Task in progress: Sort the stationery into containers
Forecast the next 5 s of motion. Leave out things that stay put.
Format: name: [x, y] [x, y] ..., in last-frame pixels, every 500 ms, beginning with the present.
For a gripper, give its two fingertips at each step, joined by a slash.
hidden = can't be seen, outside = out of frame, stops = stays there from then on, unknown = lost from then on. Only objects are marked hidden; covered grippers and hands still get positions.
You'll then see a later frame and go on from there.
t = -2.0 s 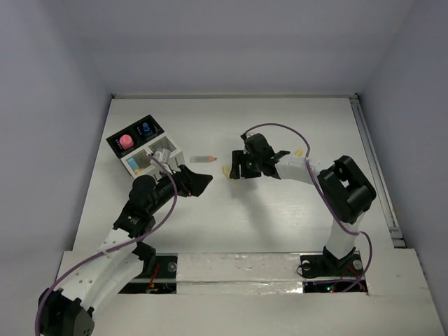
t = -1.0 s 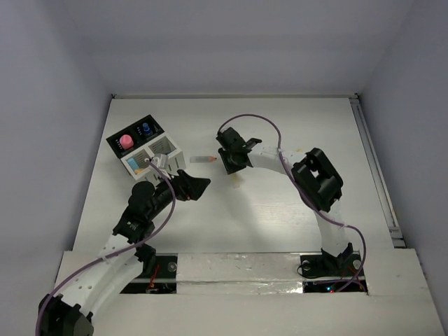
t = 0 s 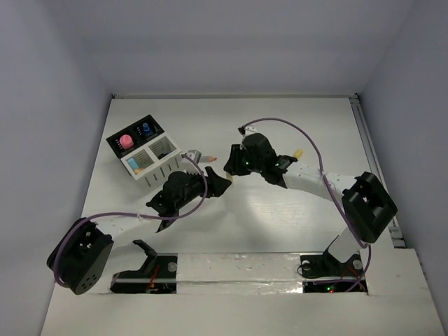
yellow highlighter body: [229, 174] [226, 171] [224, 169] [221, 167] [218, 169] stops
yellow highlighter cap: [298, 153] [298, 153] hidden hidden hidden hidden [292, 150] [285, 146] [283, 146] [283, 146] hidden
robot's left gripper: [218, 180]/[230, 181] [225, 181]/[233, 182] [228, 181]/[230, 181] [222, 177]/[225, 178] [219, 179]/[221, 180] stops
robot's right gripper: [225, 167]/[230, 166] [222, 166]/[226, 165] [221, 166]/[226, 166] [260, 146]/[262, 146] [293, 154]/[305, 159] [291, 153]/[303, 157] [285, 144]/[296, 150] [280, 142]/[290, 147] [265, 143]/[276, 146] [268, 142]/[279, 145] [274, 146]/[285, 148]

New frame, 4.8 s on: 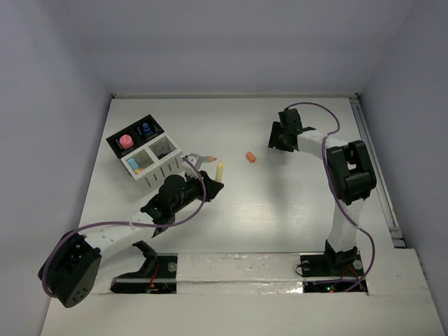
yellow highlighter body: [219, 172] [219, 172] [219, 173] [219, 173] [219, 173] [219, 173] [219, 173] [219, 173] [226, 173] [234, 170] [237, 169]
yellow highlighter cap: hidden hidden [286, 145] hidden hidden hidden [284, 143] [283, 144] [258, 144] [246, 143] [242, 143]
robot's left gripper: [220, 183]/[222, 184] [220, 183]/[222, 184] [220, 183]/[222, 184] [220, 183]/[222, 184] [220, 183]/[222, 184] [220, 183]/[222, 184] [220, 183]/[222, 184] [220, 183]/[222, 184] [227, 185]/[229, 185] [239, 182]/[240, 183] [240, 179]/[241, 180]
robot's right gripper: [271, 145]/[282, 147] [279, 146]/[290, 149] [280, 140]/[294, 145] [278, 139]/[296, 144] [274, 146]/[292, 152] [274, 137]/[290, 143] [280, 138]/[289, 141] [283, 140]/[286, 141] [258, 139]/[261, 139] [244, 136]/[246, 135] [238, 141]/[239, 140]

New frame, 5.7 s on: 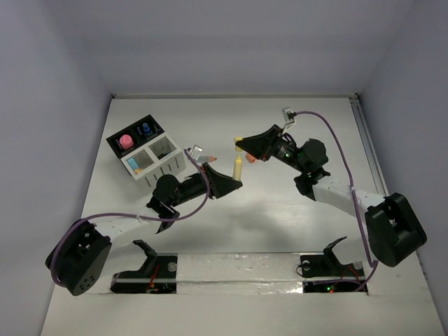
yellow highlighter cap: [239, 144] [237, 145] [237, 144] [239, 143] [240, 143] [238, 146] [240, 150] [240, 149] [240, 151] [238, 155] [231, 147]
robot's right gripper: [237, 141]/[237, 140] [235, 143]/[236, 142] [235, 141]/[236, 140] [238, 138]/[238, 137] [237, 140]/[237, 139] [233, 146]/[234, 145] [237, 149]/[237, 148] [236, 149]/[236, 148] [236, 151]/[236, 150] [235, 159]/[235, 158] [227, 153]/[228, 152]

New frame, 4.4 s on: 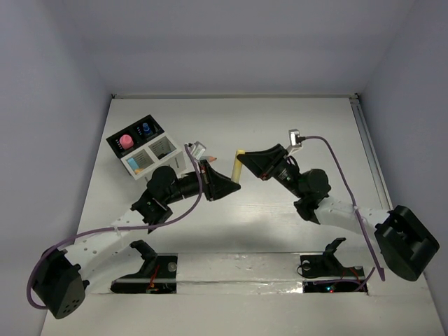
yellow highlighter body: [237, 170] [234, 164] [229, 158] [200, 167] [162, 153] [145, 147] [141, 153] [142, 159] [146, 160] hidden hidden
yellow highlighter cap: [240, 156] [232, 148] [231, 143] [196, 151] [157, 140] [139, 135] [134, 139] hidden [145, 157] hidden hidden
robot's left gripper: [238, 181]/[239, 182] [239, 174]/[240, 176] [230, 170]/[232, 171] [180, 128]/[198, 135] [135, 134]/[164, 136] [138, 139]/[168, 141] [139, 139]/[169, 141] [140, 139]/[170, 141] [148, 136]/[177, 139] [169, 131]/[196, 135] [171, 131]/[198, 136]
robot's right gripper: [236, 158]/[236, 157] [227, 154]/[227, 152] [227, 150]/[228, 149] [193, 157]/[195, 156] [154, 142]/[156, 142] [135, 133]/[137, 132] [130, 145]/[132, 144] [134, 153]/[138, 150] [144, 148]/[148, 144] [213, 141]/[214, 141] [196, 150]/[205, 148]

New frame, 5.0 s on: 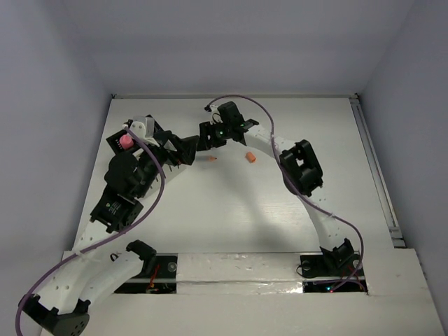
grey highlighter with orange tip: [203, 159] [203, 159] [208, 170] [210, 172] [212, 174] [218, 175] [223, 163] [221, 166] [219, 166] [217, 162] [208, 153]
robot's left gripper: [171, 131]/[198, 136] [173, 132]/[200, 138] [185, 147]/[209, 152] [186, 154]/[209, 158] [176, 156]/[201, 157] [163, 156]/[189, 153] [187, 159]/[206, 159] [205, 157]/[217, 157] [212, 158]/[218, 157] [214, 156]/[217, 156] [199, 146]/[201, 146]
robot's right gripper: [196, 150]/[205, 147] [192, 158]/[198, 157] [202, 171]/[205, 169] [207, 176]/[215, 170] [205, 182]/[212, 174] [219, 176]/[223, 173] [223, 166]/[226, 162] [221, 171]/[224, 166] [219, 171]/[221, 166] [218, 164]/[221, 160] [213, 170]/[226, 157]

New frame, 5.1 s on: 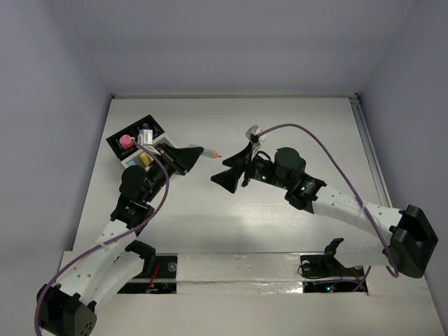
grey highlighter with orange tip: [206, 151] [204, 148] [206, 150] [207, 153] [213, 162] [225, 179] [229, 191] [228, 198] [226, 197] [220, 179] [215, 165]
robot's left gripper: [199, 147]/[201, 147] [197, 143]/[199, 144] [201, 146]/[202, 146] [202, 146]/[203, 147] [209, 155]/[211, 156] [218, 178]/[222, 181] [220, 197]/[223, 202] [226, 211]/[227, 213] [227, 209]/[228, 211] [222, 188]/[224, 189] [218, 174]/[220, 174]
robot's right gripper: [211, 175]/[222, 161] [214, 166]/[215, 156] [211, 158]/[209, 150] [208, 156]/[208, 155] [216, 162]/[216, 161] [231, 184]/[231, 183] [232, 199]/[232, 198] [227, 206]/[227, 205] [226, 206]/[227, 198] [244, 153]/[245, 152] [240, 151]/[252, 147]

